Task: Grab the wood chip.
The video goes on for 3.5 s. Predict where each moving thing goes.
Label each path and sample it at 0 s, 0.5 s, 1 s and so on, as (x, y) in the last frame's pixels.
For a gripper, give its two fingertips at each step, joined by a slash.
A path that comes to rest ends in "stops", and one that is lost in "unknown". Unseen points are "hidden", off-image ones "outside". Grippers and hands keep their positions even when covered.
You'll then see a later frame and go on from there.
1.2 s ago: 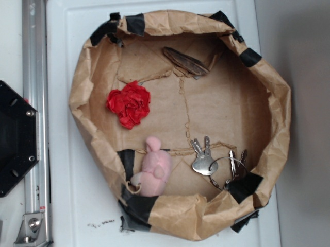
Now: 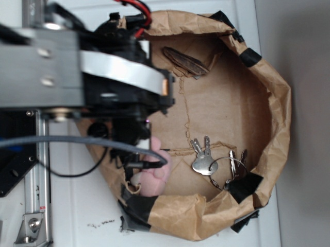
brown wood chip: (186, 61) (186, 61) hidden hidden hidden (187, 61) (185, 63) (167, 69)
black robot gripper: (144, 50)/(144, 141) (165, 42)/(162, 127) (170, 33)/(163, 108) (177, 31)/(168, 99) (188, 33)/(179, 97) (196, 37)/(188, 93) (192, 50)/(187, 78) (173, 60)/(170, 78)

